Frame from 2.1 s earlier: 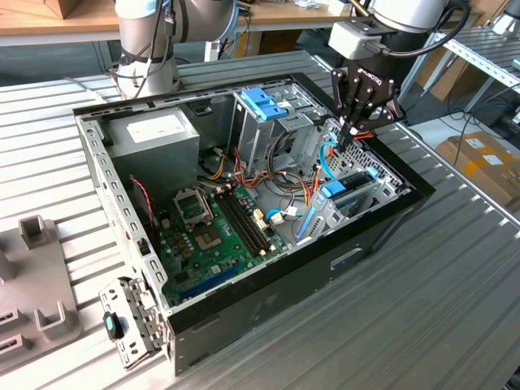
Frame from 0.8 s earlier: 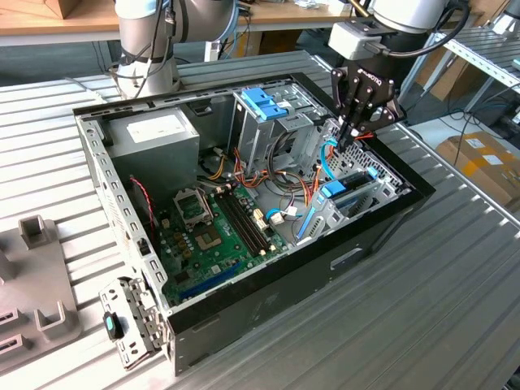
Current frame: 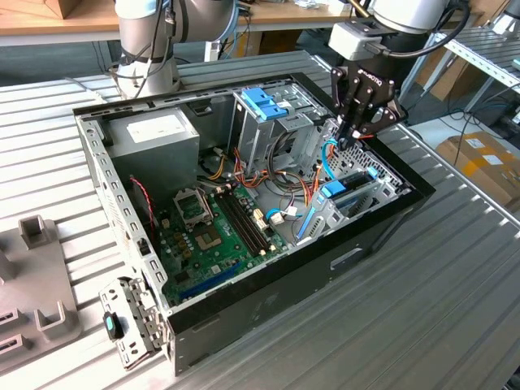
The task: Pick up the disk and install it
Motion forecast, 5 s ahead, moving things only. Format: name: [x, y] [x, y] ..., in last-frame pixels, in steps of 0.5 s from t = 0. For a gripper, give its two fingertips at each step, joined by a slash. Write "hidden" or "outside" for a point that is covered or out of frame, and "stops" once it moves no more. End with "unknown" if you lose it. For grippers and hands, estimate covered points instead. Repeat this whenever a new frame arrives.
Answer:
gripper: [343, 139]/[350, 145] [344, 139]/[350, 145] [345, 142]/[352, 148] [345, 142]/[352, 148] [347, 144]/[350, 146] [347, 144]/[350, 146] [347, 144]/[350, 146] [345, 142]/[348, 144] [349, 146]/[351, 149] [353, 152]/[356, 155] [355, 154]/[357, 157]

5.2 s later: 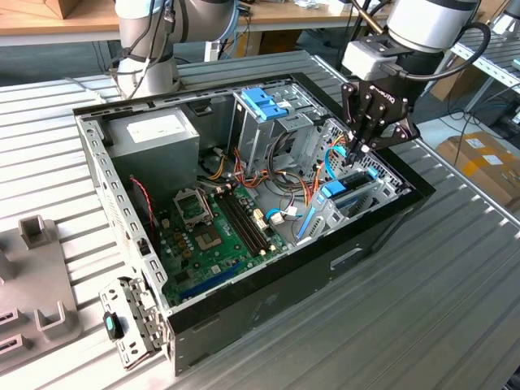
gripper: [355, 154]/[357, 157] [355, 155]/[358, 157] [355, 156]/[357, 159] [356, 159]/[359, 161] [357, 162]/[360, 165] [359, 165]/[361, 168] [356, 163]/[359, 166] [358, 165]/[361, 168] stops

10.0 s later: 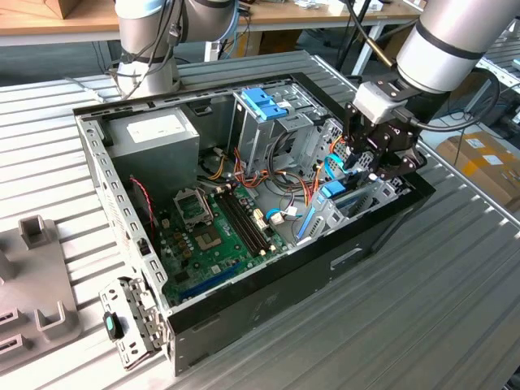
gripper: [352, 169]/[362, 179] [351, 166]/[364, 181] [352, 164]/[365, 179] [355, 158]/[369, 172] [362, 147]/[376, 162] [362, 146]/[377, 161] [362, 148]/[377, 163] [360, 152]/[374, 167] stops

